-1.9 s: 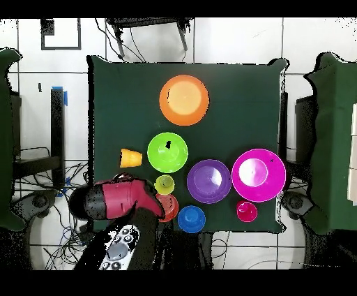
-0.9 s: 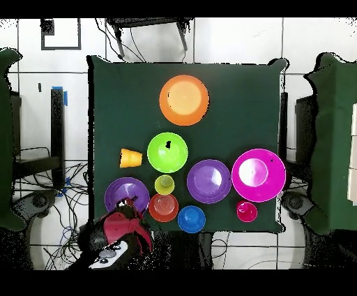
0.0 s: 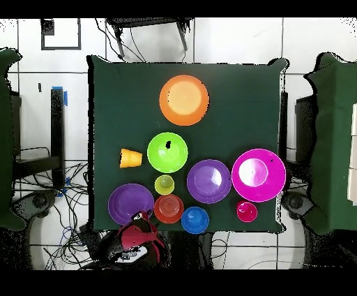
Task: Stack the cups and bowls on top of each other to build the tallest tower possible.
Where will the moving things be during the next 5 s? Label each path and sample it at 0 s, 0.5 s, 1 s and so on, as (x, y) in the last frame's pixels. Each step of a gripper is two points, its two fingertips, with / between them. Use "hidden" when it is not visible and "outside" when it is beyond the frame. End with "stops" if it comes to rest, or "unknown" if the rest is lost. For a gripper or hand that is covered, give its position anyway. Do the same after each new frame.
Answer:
gripper: (153, 211)/(158, 220) (155, 209)/(161, 217) (155, 204)/(161, 212) (153, 200)/(158, 209) (157, 202)/(162, 211) (163, 201)/(168, 210) (163, 196)/(169, 204) (164, 192)/(170, 200) (167, 194)/(173, 202) (170, 195)/(177, 203) (167, 190)/(174, 198)

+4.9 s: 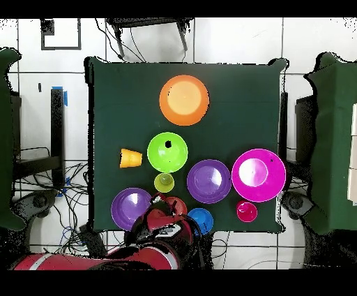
gripper: (167, 191)/(174, 198) (163, 189)/(170, 196) (160, 191)/(167, 198) (160, 194)/(167, 201) (165, 202)/(165, 203) (163, 203)/(163, 203) (159, 199)/(159, 199) (158, 202)/(158, 202) (158, 198)/(158, 198) (151, 179)/(158, 187) (153, 179)/(161, 187)

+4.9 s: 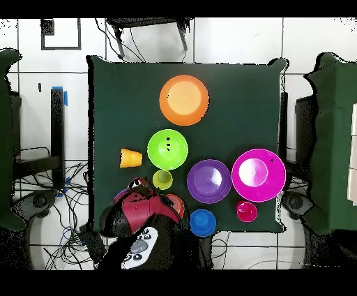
yellow-green cup: (163, 179) (163, 179) (162, 183) (167, 185) (161, 186) (157, 184) (161, 184) (163, 184) (159, 184) (151, 179) (152, 177)
gripper: (151, 178)/(158, 185) (158, 179)/(166, 187) (170, 187)/(176, 195) (167, 191)/(174, 199) (165, 190)/(172, 197) (165, 188)/(171, 196) (170, 188)/(176, 196) (170, 188)/(177, 197) (163, 186)/(170, 194) (154, 179)/(161, 187) (153, 176)/(159, 184)

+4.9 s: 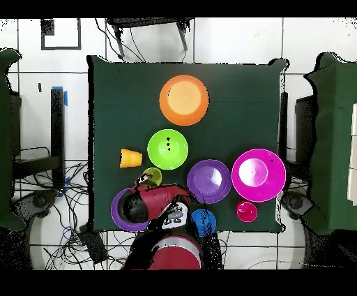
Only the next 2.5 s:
gripper: (153, 176)/(159, 184) (155, 177)/(161, 185) (158, 175)/(164, 183) (154, 180)/(161, 188) (151, 194)/(158, 202) (144, 207)/(152, 214)

